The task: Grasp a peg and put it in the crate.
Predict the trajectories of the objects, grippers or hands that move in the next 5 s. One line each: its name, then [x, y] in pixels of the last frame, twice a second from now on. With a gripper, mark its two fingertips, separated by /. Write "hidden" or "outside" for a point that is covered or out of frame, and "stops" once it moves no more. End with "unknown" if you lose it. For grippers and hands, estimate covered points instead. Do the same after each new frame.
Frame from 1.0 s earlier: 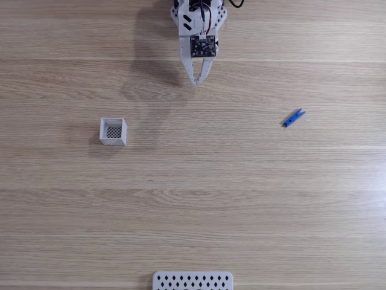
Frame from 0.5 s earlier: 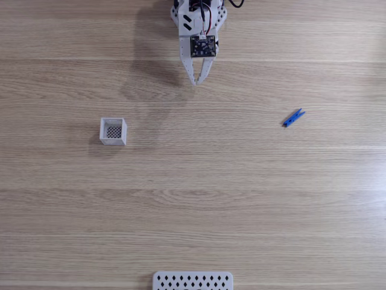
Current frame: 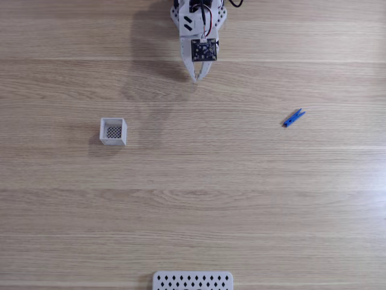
blue clothes peg: [294, 118] [294, 118] [294, 118] [294, 118] [294, 118] hidden hidden hidden [104, 120] [99, 125] [96, 127]
gripper: [197, 79]/[197, 79] [231, 63]/[231, 63] [290, 95]/[290, 95] [295, 109]/[298, 111] [287, 115]/[300, 125] [286, 115]/[291, 119] [279, 111]/[283, 111] [198, 136]/[202, 136] [101, 122]/[104, 124] [95, 128]/[98, 130] [96, 128]/[103, 133]

